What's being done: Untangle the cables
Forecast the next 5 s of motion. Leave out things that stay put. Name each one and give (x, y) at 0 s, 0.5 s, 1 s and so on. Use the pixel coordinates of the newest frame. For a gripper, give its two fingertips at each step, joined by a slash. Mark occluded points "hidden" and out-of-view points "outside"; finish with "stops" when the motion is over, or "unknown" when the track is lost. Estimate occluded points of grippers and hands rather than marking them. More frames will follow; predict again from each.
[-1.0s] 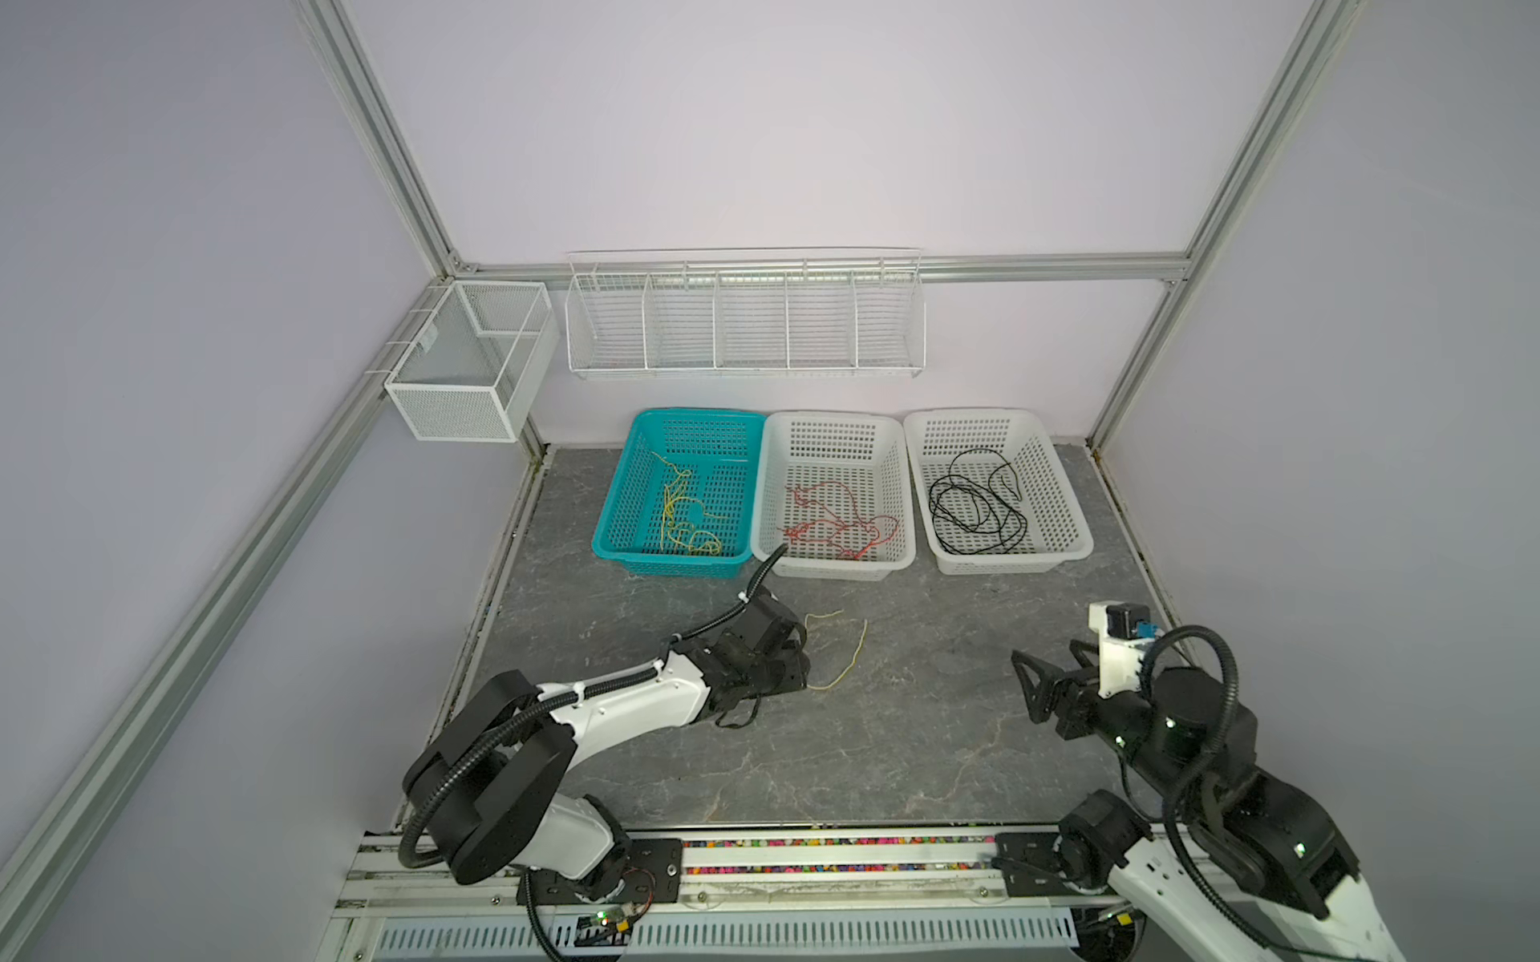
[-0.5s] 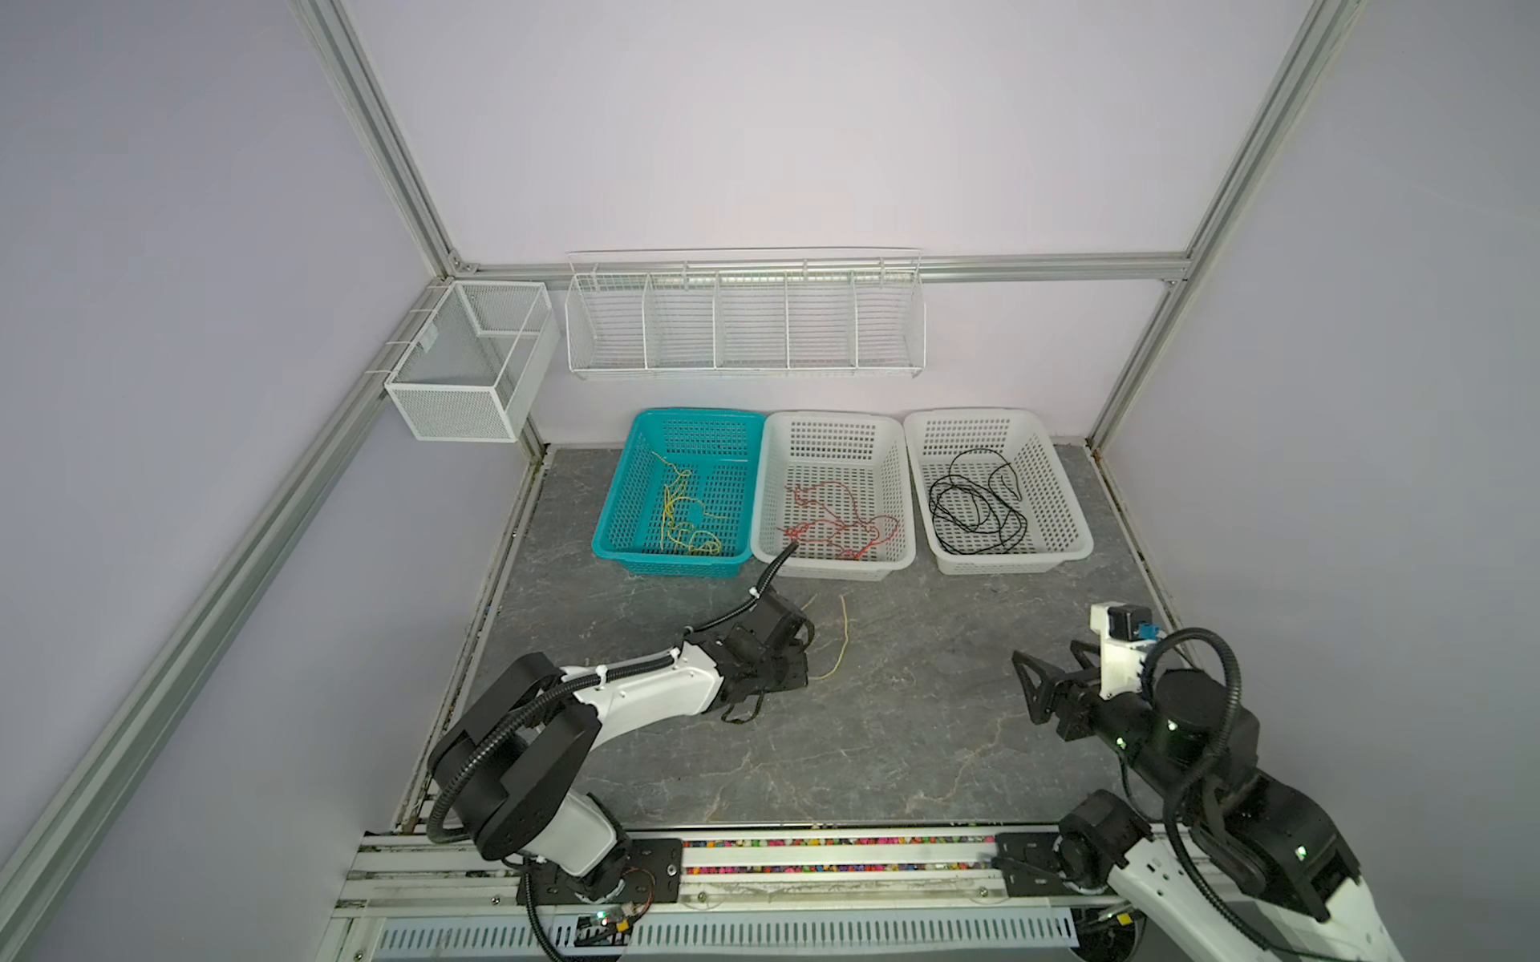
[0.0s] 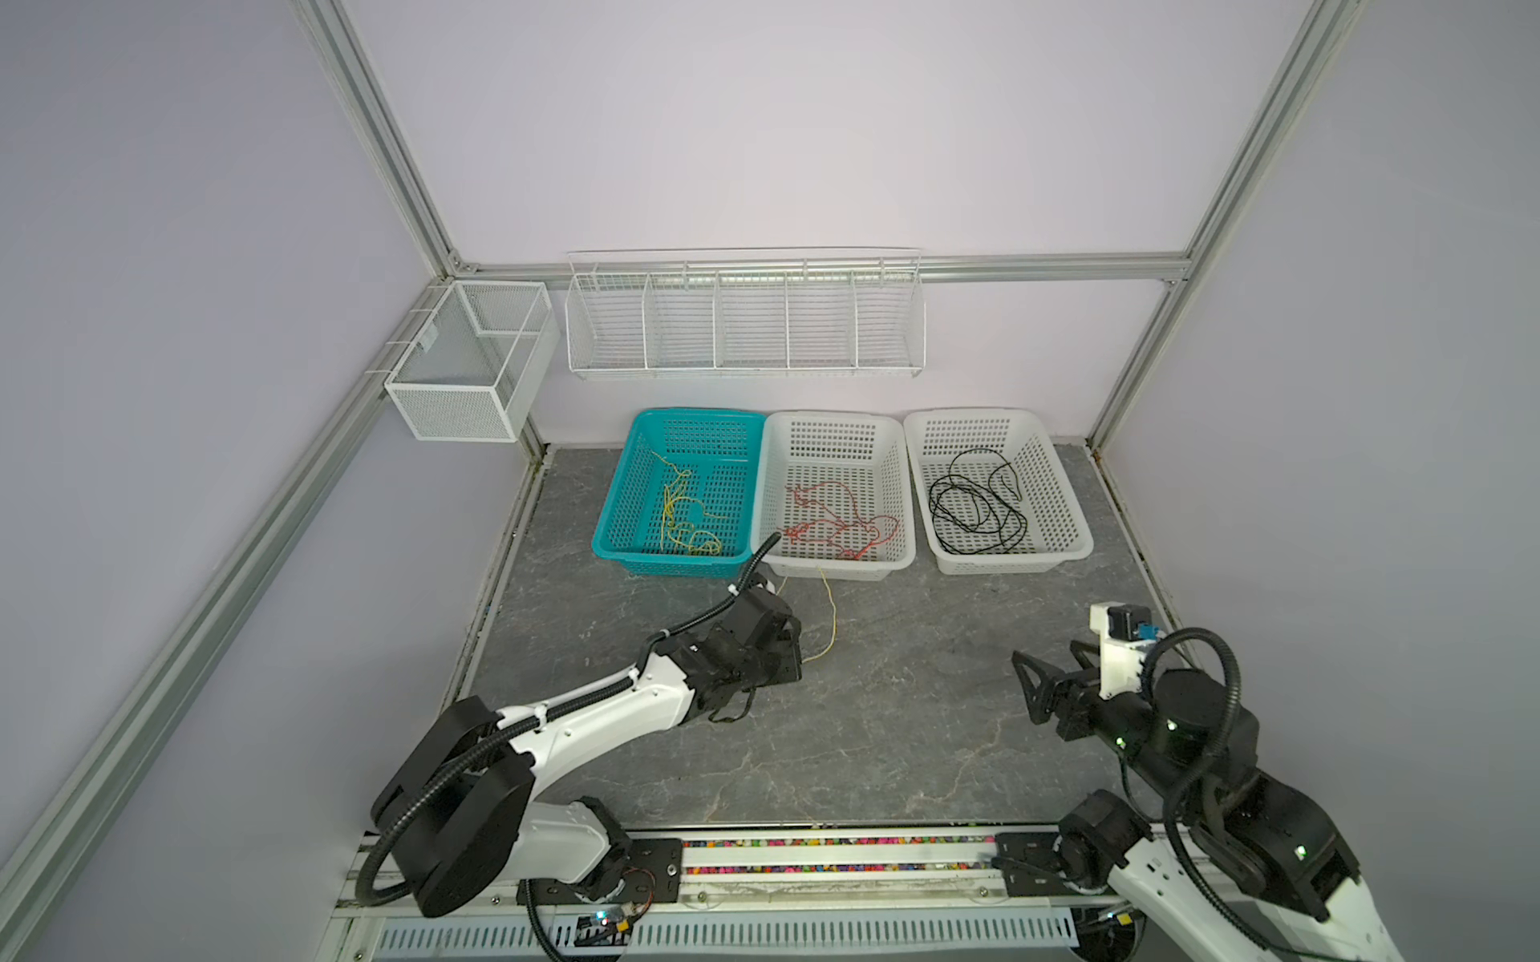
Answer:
yellow cable: (808, 628) (790, 616) (770, 584) (731, 507) (715, 475) (701, 465) (688, 487) (683, 505) stops
left gripper: (789, 649)/(794, 661) (769, 651)/(774, 663) (751, 623)/(756, 635) (719, 553)/(727, 563) (703, 509)/(711, 517) (689, 485)/(698, 490) (688, 494)/(697, 495) (683, 507)/(703, 505) (681, 495)/(705, 486) (667, 510)/(683, 551) (620, 563)/(663, 571)
right gripper: (1013, 654)/(1073, 645) (1011, 654)/(1071, 645) (1011, 654)/(1071, 645) (1013, 654)/(1073, 645) (1015, 652)/(1073, 645) (1015, 652)/(1073, 645) (1015, 652)/(1073, 645) (1015, 652)/(1073, 645) (1015, 652)/(1073, 645) (1008, 649)/(1068, 640) (989, 627)/(1049, 617)

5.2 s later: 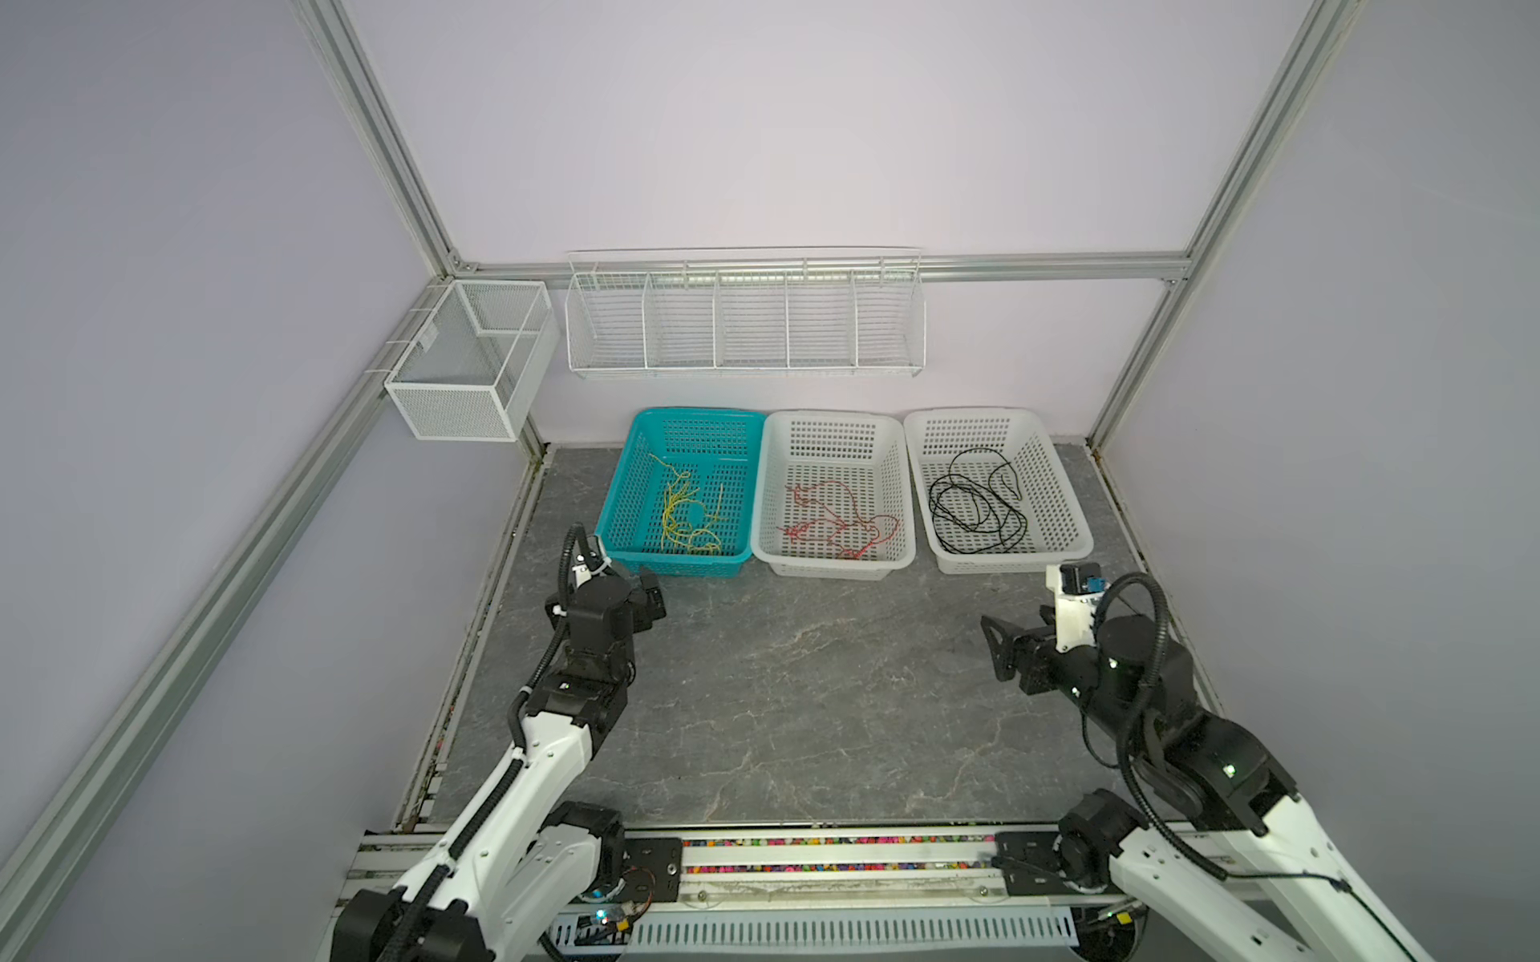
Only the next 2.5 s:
right gripper: (982, 618)/(1042, 608) (986, 616)/(1046, 608) (995, 599)/(1056, 595) (1021, 572)/(1075, 570) (1020, 582)/(1079, 579) (1011, 589)/(1071, 584)

